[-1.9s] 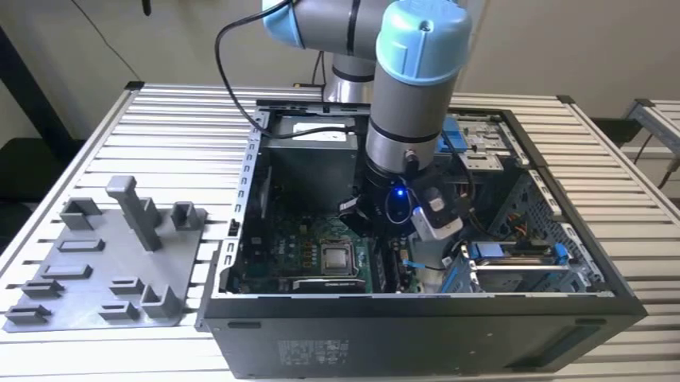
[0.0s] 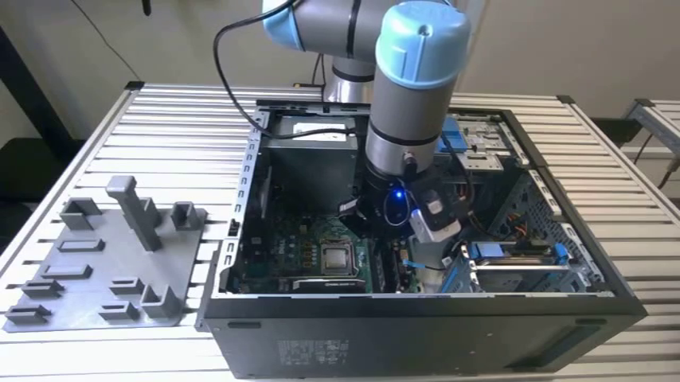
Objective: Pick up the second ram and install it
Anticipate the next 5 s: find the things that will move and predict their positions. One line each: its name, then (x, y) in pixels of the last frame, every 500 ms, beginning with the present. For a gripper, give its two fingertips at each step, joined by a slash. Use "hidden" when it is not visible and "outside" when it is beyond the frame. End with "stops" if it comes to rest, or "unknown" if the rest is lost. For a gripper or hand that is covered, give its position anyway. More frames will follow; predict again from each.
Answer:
gripper: (380, 249)/(378, 249) (380, 250)/(377, 250) (380, 251)/(377, 251) (380, 251)/(377, 251) (380, 251)/(377, 251) (382, 251)/(375, 251) (385, 242)/(377, 242) (387, 233)/(379, 233) (389, 226)/(380, 226) stops

